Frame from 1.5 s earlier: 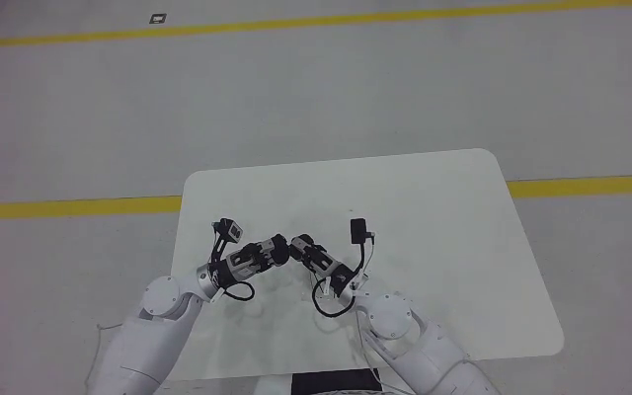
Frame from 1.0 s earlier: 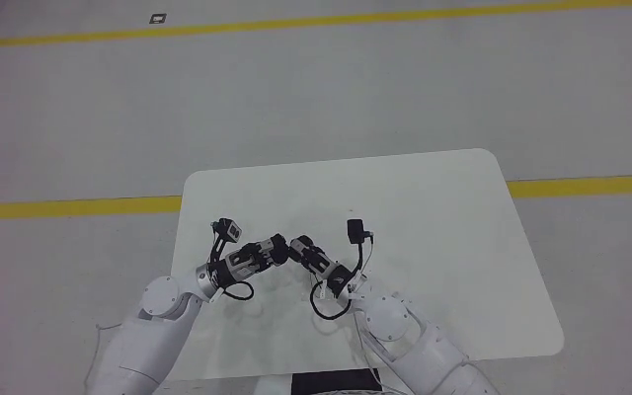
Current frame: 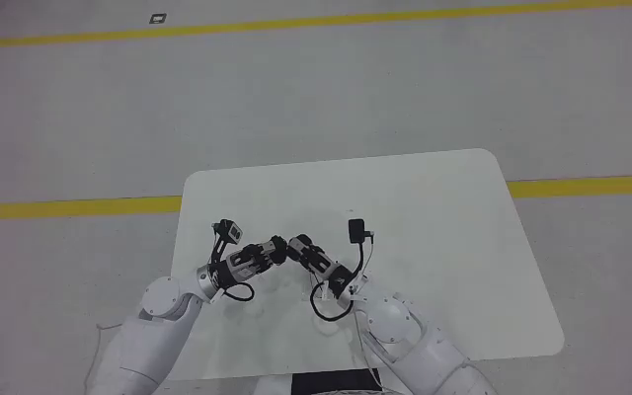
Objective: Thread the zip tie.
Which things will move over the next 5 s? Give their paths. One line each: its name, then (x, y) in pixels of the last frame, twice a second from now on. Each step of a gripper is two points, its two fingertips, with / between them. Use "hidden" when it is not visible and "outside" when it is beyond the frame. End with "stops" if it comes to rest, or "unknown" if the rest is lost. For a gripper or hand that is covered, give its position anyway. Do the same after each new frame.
black zip tie: (275, 250) (271, 253) (268, 257) (263, 268) (268, 279) (266, 286) stops
robot's left gripper: (287, 245)/(284, 241) (286, 244)/(286, 244) (283, 244)/(283, 243) (275, 265)/(274, 265) (279, 277)/(279, 277) (278, 284)/(277, 283) stops
robot's right gripper: (291, 240)/(291, 240) (291, 239)/(291, 239) (294, 233)/(298, 239) (313, 231)/(309, 256) (322, 233)/(305, 263) (311, 247)/(295, 276) (302, 259)/(288, 290) (290, 270)/(283, 287) (284, 282)/(282, 289) stops

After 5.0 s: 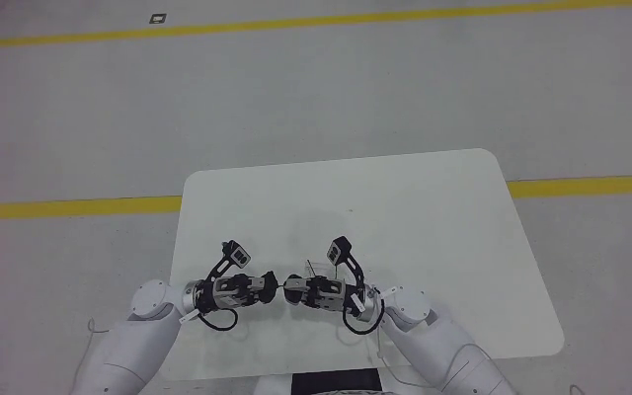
robot's left gripper: (278, 284)/(277, 283) (278, 284)/(277, 283) (278, 284)/(277, 283) (278, 284)/(277, 283) (278, 284)/(277, 283) (283, 293)/(266, 274) (281, 298)/(256, 269) (284, 299)/(262, 270) (285, 299)/(266, 273) (285, 295)/(271, 275) (283, 288)/(280, 283)
robot's right gripper: (284, 284)/(284, 285) (286, 282)/(286, 282) (287, 279)/(285, 288) (283, 282)/(282, 285) (283, 282)/(283, 283) (283, 282)/(283, 283) (287, 274)/(287, 275) (289, 270)/(289, 271) (289, 267)/(289, 268) (281, 274)/(281, 275) (286, 278)/(286, 278)

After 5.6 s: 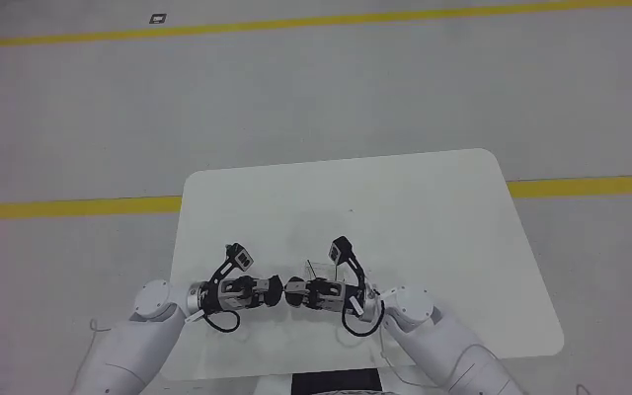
black zip tie: (270, 288) (268, 287) (268, 287) (261, 284) (255, 280) (250, 276) stops
robot's left gripper: (283, 287)/(281, 285) (283, 287)/(283, 287) (282, 287)/(282, 287) (275, 283)/(275, 282) (274, 282)/(273, 282) (261, 274)/(261, 274) (264, 270)/(264, 270) stops
robot's right gripper: (284, 288)/(284, 288) (284, 285)/(284, 286) (284, 285)/(284, 286) (305, 262)/(298, 288) (308, 261)/(300, 290) (308, 261)/(300, 290) (307, 261)/(300, 289) (277, 282)/(305, 293) (278, 289)/(315, 284) (281, 295)/(321, 281) (283, 295)/(325, 278)

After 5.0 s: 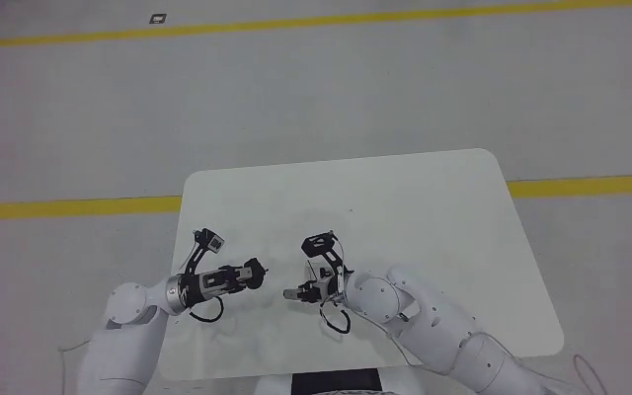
black zip tie: (315, 276) (315, 276) (315, 276) (315, 276) (315, 276) (315, 276) (314, 275) (315, 270) (315, 261) (312, 257) (305, 242)
robot's right gripper: (283, 295)/(325, 278) (285, 295)/(327, 276) (298, 287)/(320, 277) (308, 286)/(321, 280) (310, 286)/(320, 281) (308, 284)/(322, 277) (315, 280)/(315, 280) (314, 275)/(314, 275) (315, 263)/(315, 263) (313, 259)/(314, 259) (298, 245)/(299, 245)

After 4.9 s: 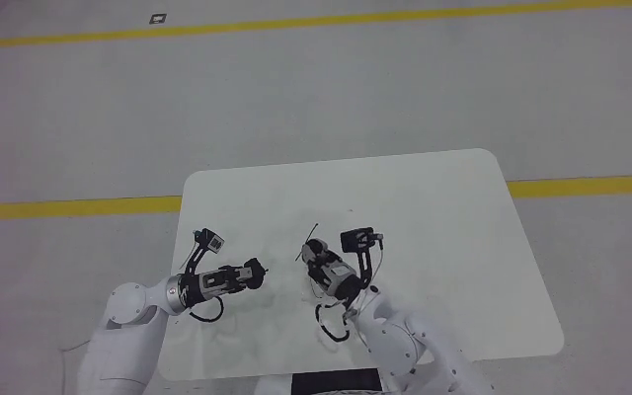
black zip tie: (248, 275) (248, 275) (259, 274) stops
black zip tie: (306, 242) (298, 242) (292, 244) (285, 252) (283, 255) (283, 254) (282, 254) (283, 254) (280, 258) stops
robot's right gripper: (303, 246)/(304, 245) (296, 245)/(296, 245) (290, 248)/(290, 248) (284, 254)/(284, 254) (283, 257)/(283, 257) (284, 255)/(284, 255) (282, 256)/(282, 255) (283, 256)/(283, 256) (280, 260)/(280, 260) stops

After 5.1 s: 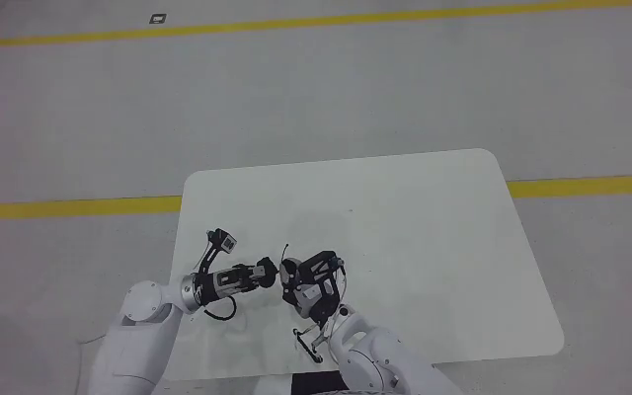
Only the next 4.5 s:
black zip tie: (261, 274) (261, 274) (261, 274) (259, 273) (253, 268) (246, 264) stops
black zip tie: (281, 262) (280, 263) (282, 265) (280, 265) (271, 255) (261, 245) stops
robot's left gripper: (276, 268)/(276, 268) (276, 268)/(276, 268) (276, 268)/(276, 268) (275, 266)/(275, 266) (254, 257)/(253, 256) stops
robot's right gripper: (280, 265)/(281, 264) (279, 265)/(280, 265) (270, 273)/(305, 255) (267, 289)/(311, 261) (290, 286)/(308, 277) (291, 273)/(296, 280) (306, 257)/(293, 281) (310, 249)/(286, 280) (294, 243)/(264, 278) (278, 248)/(262, 266)

